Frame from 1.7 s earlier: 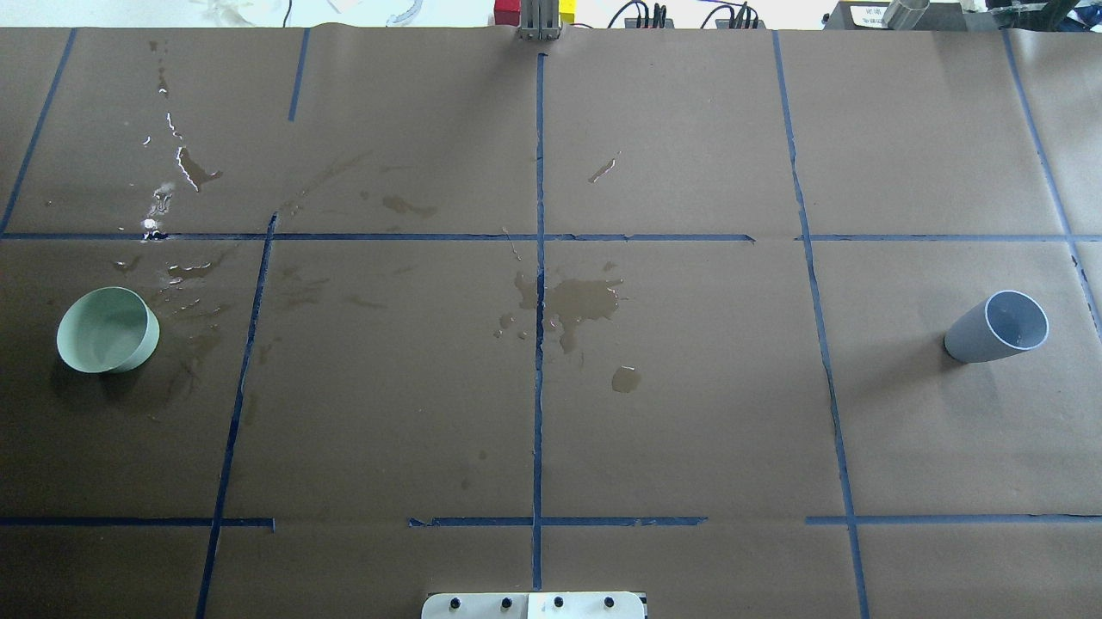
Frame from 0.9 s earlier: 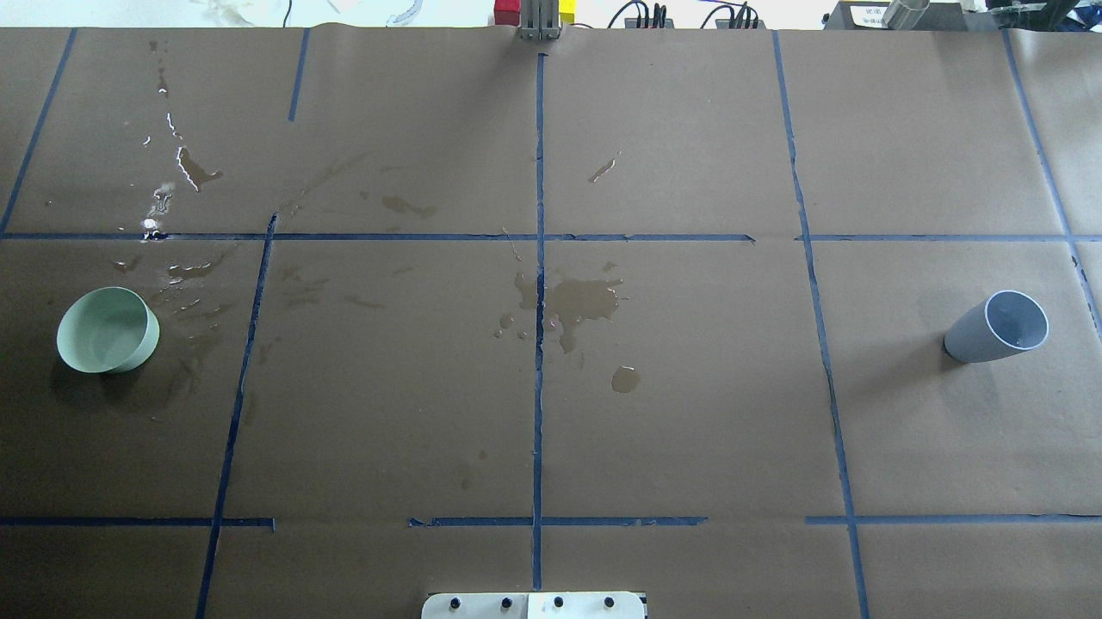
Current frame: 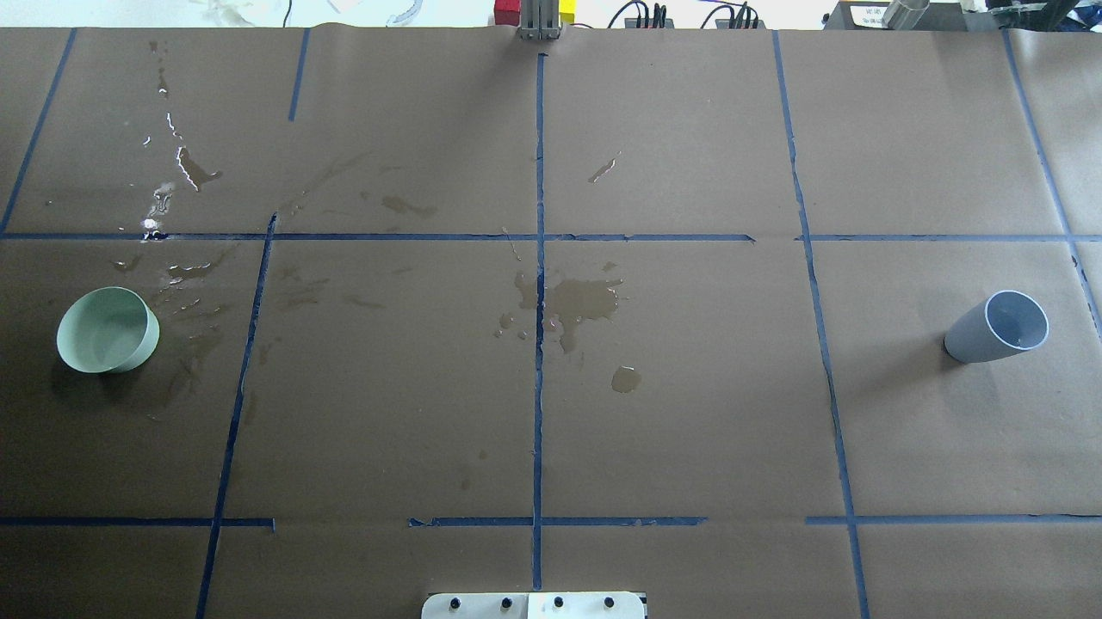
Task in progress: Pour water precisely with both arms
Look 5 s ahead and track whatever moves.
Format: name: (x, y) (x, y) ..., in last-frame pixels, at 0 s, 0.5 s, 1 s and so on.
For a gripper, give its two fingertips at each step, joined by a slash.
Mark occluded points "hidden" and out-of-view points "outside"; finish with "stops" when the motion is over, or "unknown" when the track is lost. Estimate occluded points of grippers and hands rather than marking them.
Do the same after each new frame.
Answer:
mint green bowl: (108, 330) (108, 330) (108, 330) (108, 330) (108, 330) (108, 330) (108, 330) (108, 330) (119, 328) (155, 317) (248, 316)
robot's left gripper: outside outside outside outside outside outside/(44, 321) (18, 330)/(80, 328) (37, 334)/(93, 332) (74, 342)/(85, 342) (122, 311)/(124, 311) (219, 317)/(220, 317)

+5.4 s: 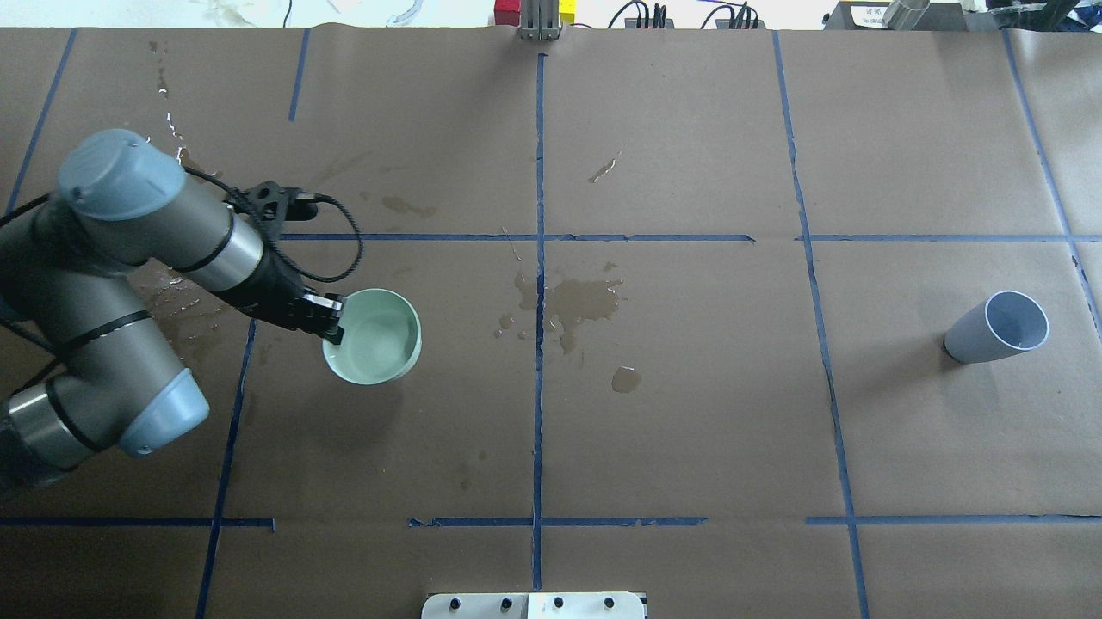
mint green bowl: (372, 335) (492, 340) (529, 335) (538, 336) stops
robot's left gripper: (336, 338)/(337, 338) (447, 342)/(449, 342) (493, 336)/(495, 336) (498, 338)/(500, 338) (500, 340)/(502, 340) (490, 337)/(522, 338) (467, 327)/(531, 326) (420, 325)/(486, 322) (363, 327)/(429, 323) (329, 328)/(395, 323) (319, 324)/(386, 319)
robot's right gripper: outside outside outside outside outside outside outside outside (1089, 356)/outside (1010, 365)/(1073, 359) (980, 382)/(1047, 373)

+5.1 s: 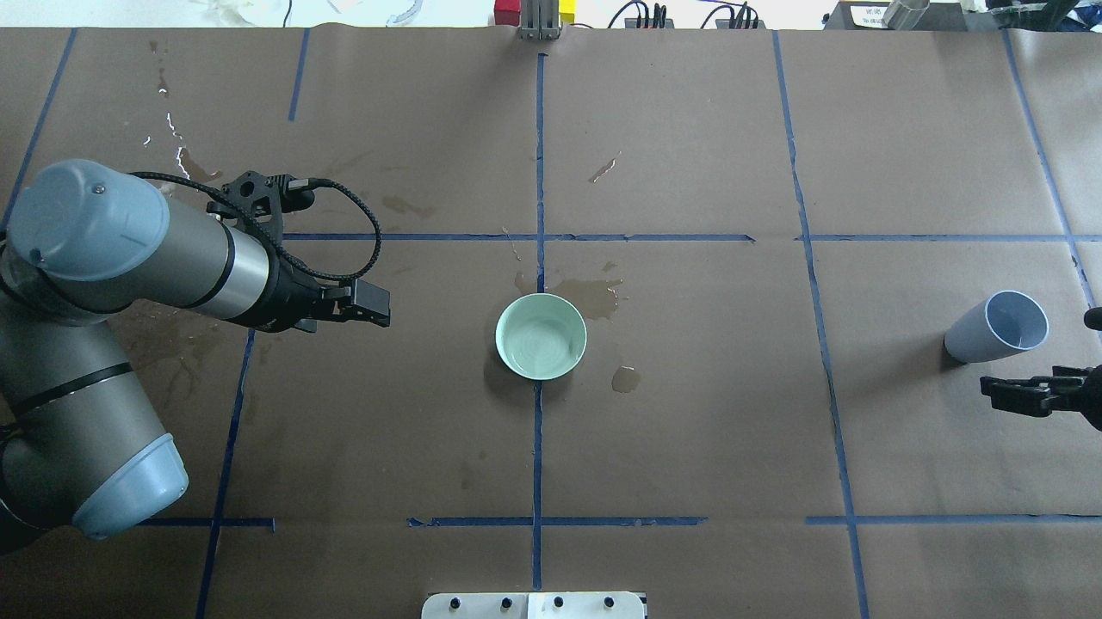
robot's right gripper: (986, 384)/(1053, 374) (1006, 370)/(1077, 364) (1003, 375)/(1073, 372) (998, 375)/(1069, 372) (990, 364)/(1063, 361) (989, 357)/(1062, 357) (985, 352)/(1058, 351) (975, 349)/(1046, 348) (973, 351)/(1042, 349) (967, 353)/(1036, 350) (960, 354)/(1028, 350)

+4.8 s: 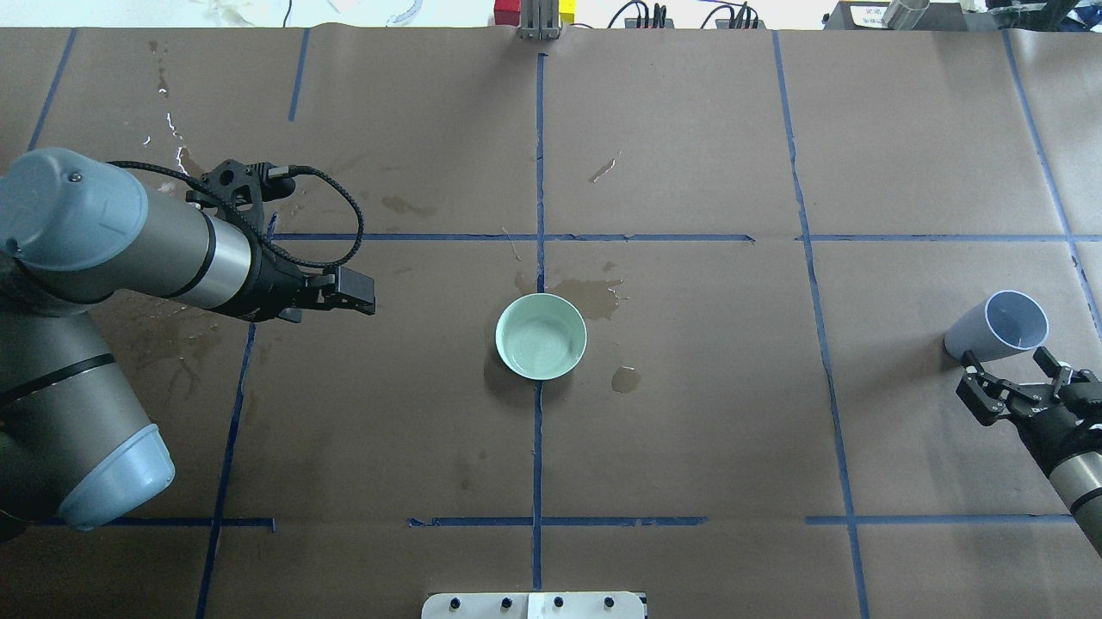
blue-grey cup: (995, 327) (995, 327) (996, 326) (996, 325) (995, 325) (995, 324) (995, 321) (973, 309) (931, 289) (890, 269) (820, 264)
robot's left gripper: (303, 313)/(371, 306) (303, 313)/(370, 305) (301, 310)/(368, 302) (300, 309)/(367, 301) (300, 309)/(367, 301) (299, 308)/(367, 300) (299, 308)/(366, 300) (298, 306)/(365, 298) (298, 306)/(365, 298) (292, 304)/(359, 295) (239, 313)/(307, 303)
robot's right gripper: (965, 354)/(1034, 351) (956, 353)/(1024, 348) (963, 346)/(1032, 343) (965, 336)/(1035, 333) (960, 331)/(1029, 329) (958, 326)/(1027, 324) (952, 317)/(1021, 316) (955, 308)/(1013, 306) (945, 284)/(1006, 278) (882, 270)/(944, 258) (762, 250)/(823, 237)

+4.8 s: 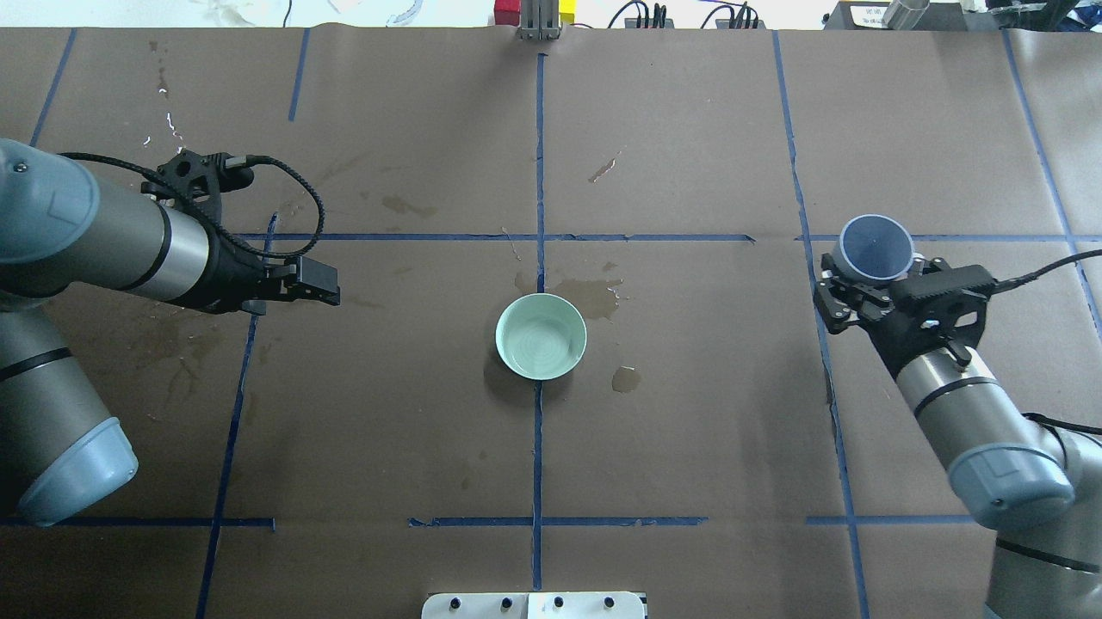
blue-grey cup: (868, 258) (766, 271) (664, 283) (627, 292) (616, 297) stops
robot's left gripper: (266, 306)/(334, 297) (216, 320)/(286, 310) (207, 324)/(277, 314) stops
robot's right gripper: (821, 256)/(883, 244) (697, 251)/(758, 235) (635, 288)/(693, 268) (606, 302)/(659, 277) (598, 306)/(646, 278) (588, 310)/(631, 280) (590, 310)/(626, 275) (591, 310)/(620, 272) stops

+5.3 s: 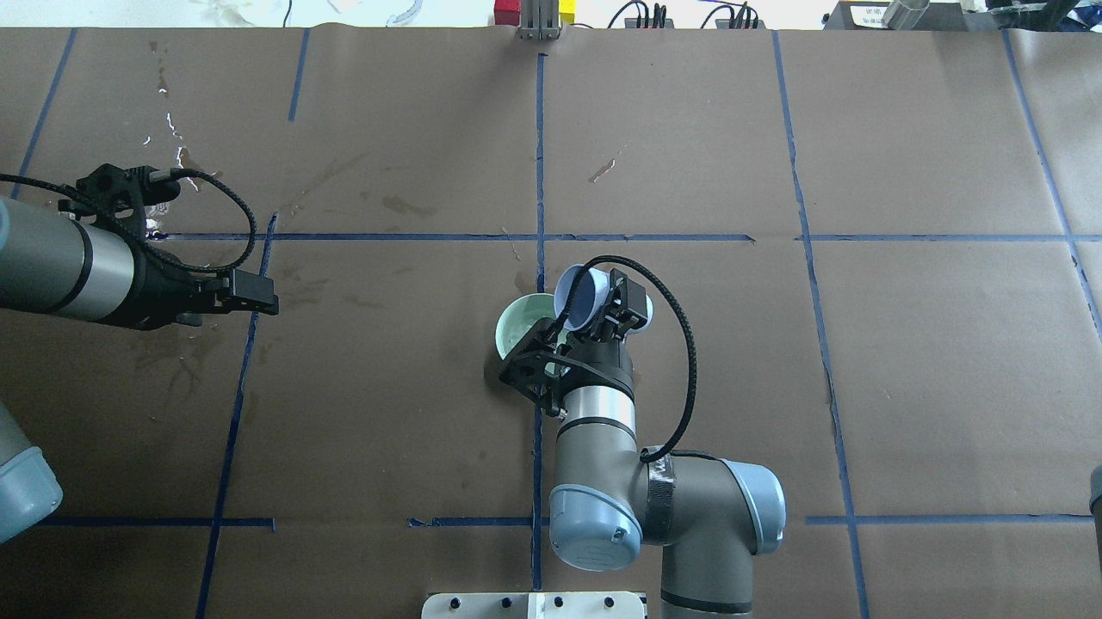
blue-grey cup: (603, 301) (604, 298) (706, 283) (810, 267) (912, 274) (974, 290) (1004, 297) stops
robot's right gripper: (582, 308)/(616, 272) (585, 305)/(639, 283) (645, 276)/(710, 273) (766, 254)/(831, 262) (873, 267)/(932, 277) (940, 282)/(996, 289) (965, 289)/(1021, 294) stops

